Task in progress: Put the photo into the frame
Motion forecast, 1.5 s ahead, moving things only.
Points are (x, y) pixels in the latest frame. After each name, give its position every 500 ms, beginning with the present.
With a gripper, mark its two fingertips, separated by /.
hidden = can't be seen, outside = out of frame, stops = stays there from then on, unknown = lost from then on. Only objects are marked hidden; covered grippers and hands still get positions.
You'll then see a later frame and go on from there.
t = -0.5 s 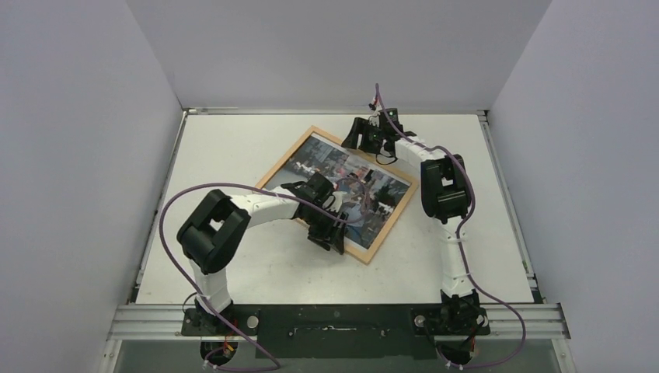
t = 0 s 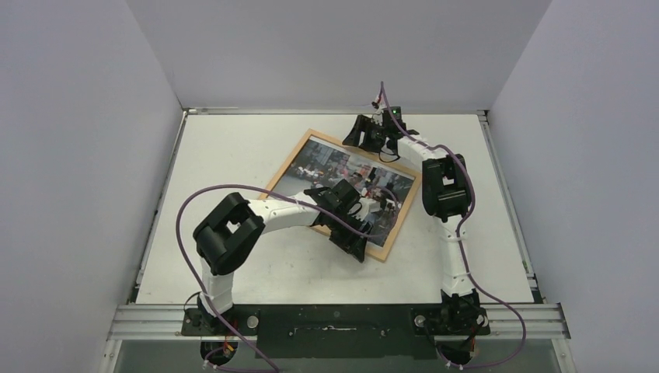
robot's left gripper: (351, 251)/(363, 259) (322, 203)/(350, 215) (248, 199)/(285, 201) (181, 200)/(223, 199)
robot's right gripper: (343, 144)/(358, 148) (370, 124)/(397, 134) (437, 157)/(473, 173) (478, 182)/(519, 201)

